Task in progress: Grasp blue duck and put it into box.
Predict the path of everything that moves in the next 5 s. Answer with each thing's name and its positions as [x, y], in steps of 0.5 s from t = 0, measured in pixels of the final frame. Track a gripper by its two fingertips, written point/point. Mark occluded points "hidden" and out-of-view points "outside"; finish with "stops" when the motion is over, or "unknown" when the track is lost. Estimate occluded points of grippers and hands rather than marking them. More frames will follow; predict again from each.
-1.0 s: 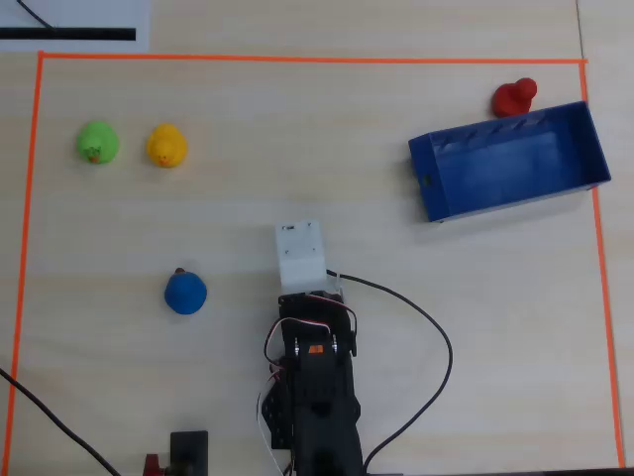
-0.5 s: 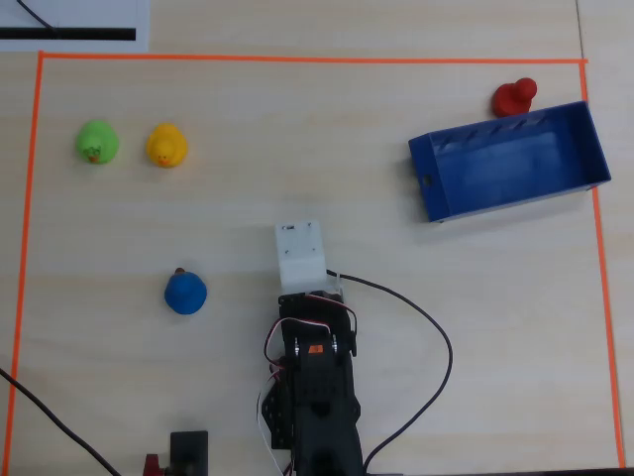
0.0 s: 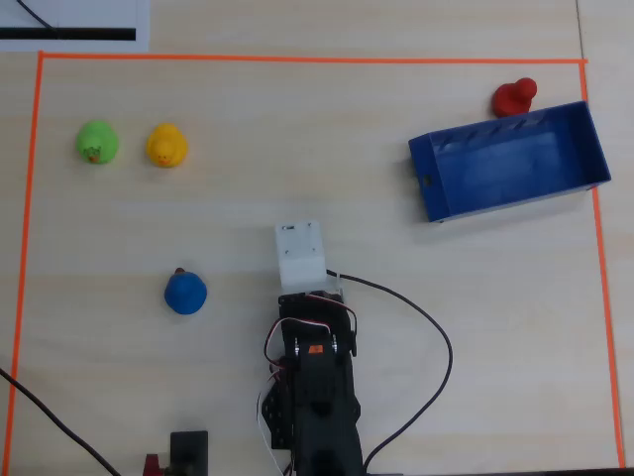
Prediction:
gripper: [309, 296]/[309, 296] [309, 296]/[309, 296] [309, 296]/[309, 296] [309, 296]/[309, 296] [301, 309]/[301, 309] [231, 251]/[197, 259] [178, 275]/[141, 280] [206, 271]/[166, 279] [206, 283]/[168, 293] [208, 287]/[172, 296] [215, 277]/[203, 280]

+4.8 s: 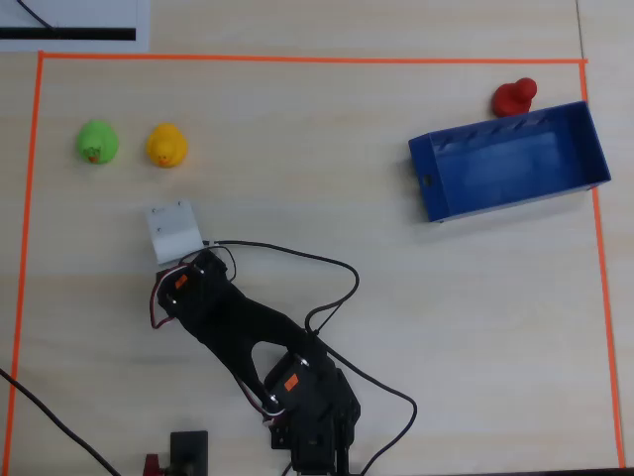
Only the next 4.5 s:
gripper: [206, 286]/[184, 291] [262, 202]/[252, 202] [483, 128]/[476, 122] [534, 164]/[529, 159] [520, 176]/[506, 164] [522, 175]/[508, 161] [392, 183]/[392, 183] [314, 283]/[314, 283] [311, 296]/[311, 296] [310, 297]/[310, 297]

